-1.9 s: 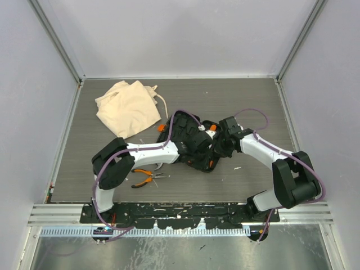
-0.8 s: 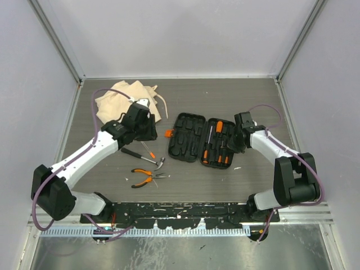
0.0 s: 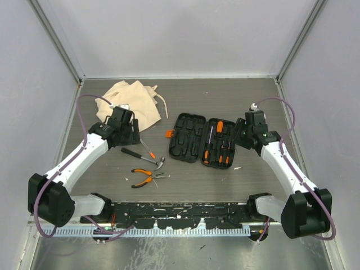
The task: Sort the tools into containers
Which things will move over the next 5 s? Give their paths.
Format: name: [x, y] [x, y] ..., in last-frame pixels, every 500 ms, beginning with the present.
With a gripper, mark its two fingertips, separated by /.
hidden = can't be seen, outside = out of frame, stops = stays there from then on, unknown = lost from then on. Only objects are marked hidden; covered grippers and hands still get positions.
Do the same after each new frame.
black-handled claw hammer: [143, 157] [143, 157] [143, 157] [143, 157] [143, 157] [142, 160] [148, 153] [158, 142] [174, 135] [181, 136] [188, 137]
robot's left gripper: [122, 142]/[137, 140] [127, 139]/[142, 143] [145, 142]/[153, 152] [152, 155]/[155, 165] [151, 153]/[153, 164] [153, 158]/[153, 160] [151, 152]/[151, 153] [157, 136]/[158, 137] [184, 124]/[185, 125] [191, 127]/[193, 127] [193, 129]/[195, 129]
robot's right gripper: [229, 139]/[238, 143] [225, 138]/[234, 142] [220, 140]/[229, 144] [219, 142]/[227, 145] [218, 142]/[226, 146] [218, 143]/[226, 146] [217, 143]/[225, 147] [218, 142]/[226, 146] [220, 141]/[228, 146] [222, 143]/[231, 148] [224, 145]/[232, 150]

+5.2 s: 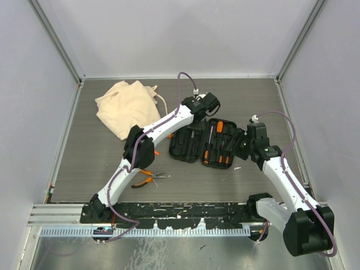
robot's left gripper: [193, 128]/[195, 128] [193, 126]/[195, 126] [194, 123]/[198, 123] [184, 131]/[191, 132] [182, 142]/[190, 143] [188, 144]/[195, 145] [190, 145]/[195, 146] [184, 144]/[191, 145] [180, 150]/[187, 151] [182, 146]/[189, 146] [182, 146]/[189, 146]
robot's right gripper: [224, 147]/[232, 152] [224, 149]/[232, 154] [224, 149]/[232, 154] [224, 148]/[232, 153] [221, 141]/[229, 145] [220, 139]/[228, 144] [219, 138]/[227, 143] [211, 129]/[218, 132] [197, 118]/[201, 119] [193, 119]/[196, 120] [195, 121]/[197, 122]

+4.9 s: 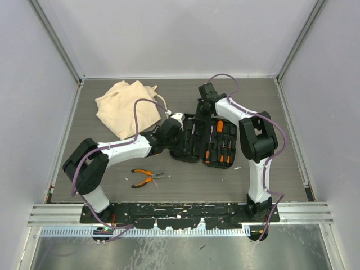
robot's left gripper: [182, 146]/[189, 146] [185, 141]/[192, 142] [191, 139]/[195, 140] [191, 144]/[192, 144] [191, 145]/[192, 145] [191, 145]/[192, 145] [186, 137]/[192, 138] [155, 129]/[165, 130] [144, 145]/[159, 150] [147, 157]/[158, 169] [158, 163]/[161, 179]
robot's right gripper: [195, 122]/[197, 122] [196, 121]/[196, 122] [196, 121]/[196, 122] [196, 122]/[196, 122] [196, 122]/[196, 122] [196, 123]/[197, 123] [196, 122]/[197, 122] [195, 115]/[198, 115] [200, 130]/[207, 131] [202, 132]/[210, 133] [206, 138]/[214, 139]

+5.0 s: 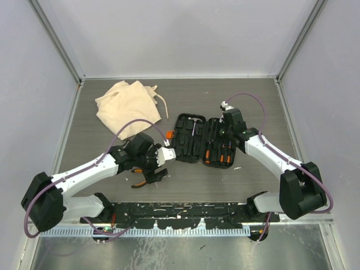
orange-handled pliers: [148, 177] [148, 177] [148, 177] [148, 172] [159, 157] [172, 152] [181, 143] [180, 141] [181, 137] [182, 136] [182, 134]
robot's left gripper: [158, 163]/[161, 180] [158, 167]/[160, 183] [163, 169]/[163, 179] [163, 171]/[163, 171] [171, 150]/[171, 151] [184, 142]/[184, 143] [195, 131]/[195, 131] [189, 129]/[189, 129] [187, 121]/[187, 121] [186, 119]/[187, 119] [183, 117]/[189, 118]
robot's right gripper: [206, 138]/[214, 139] [206, 137]/[214, 139] [208, 139]/[216, 140] [209, 138]/[217, 140] [211, 137]/[218, 139] [213, 139]/[221, 141] [214, 140]/[222, 142] [214, 141]/[222, 144] stops

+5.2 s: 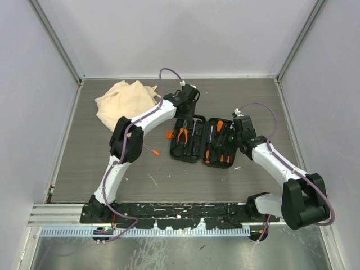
robot's left gripper: [183, 117]/[190, 118] [175, 110]/[184, 111] [143, 114]/[162, 112] [133, 113]/[152, 109] [147, 121]/[162, 119] [161, 131]/[174, 131] [163, 135]/[176, 135] [166, 137]/[177, 137] [173, 137]/[176, 137] [173, 136]/[176, 137] [174, 128]/[179, 128]
robot's right gripper: [213, 143]/[221, 146] [213, 141]/[220, 144] [201, 134]/[209, 136] [187, 127]/[194, 129] [181, 126]/[188, 128] [182, 125]/[186, 126] [182, 127]/[185, 127] stops

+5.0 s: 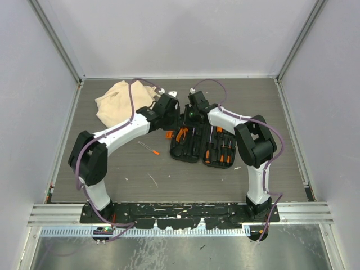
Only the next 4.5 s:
robot's left gripper: [175, 128]/[180, 128] [183, 138]/[187, 138] [185, 140]/[187, 140] [182, 138]/[188, 139] [181, 131]/[185, 131] [176, 133]/[181, 134] [179, 131]/[183, 131] [180, 130]/[182, 130] stops
robot's right gripper: [182, 126]/[183, 126] [181, 126]/[183, 127] [181, 127]/[182, 127] [181, 126]/[183, 127] [181, 126]/[183, 127] [185, 124]/[188, 125] [189, 126]/[192, 127] [188, 130]/[190, 131] stops

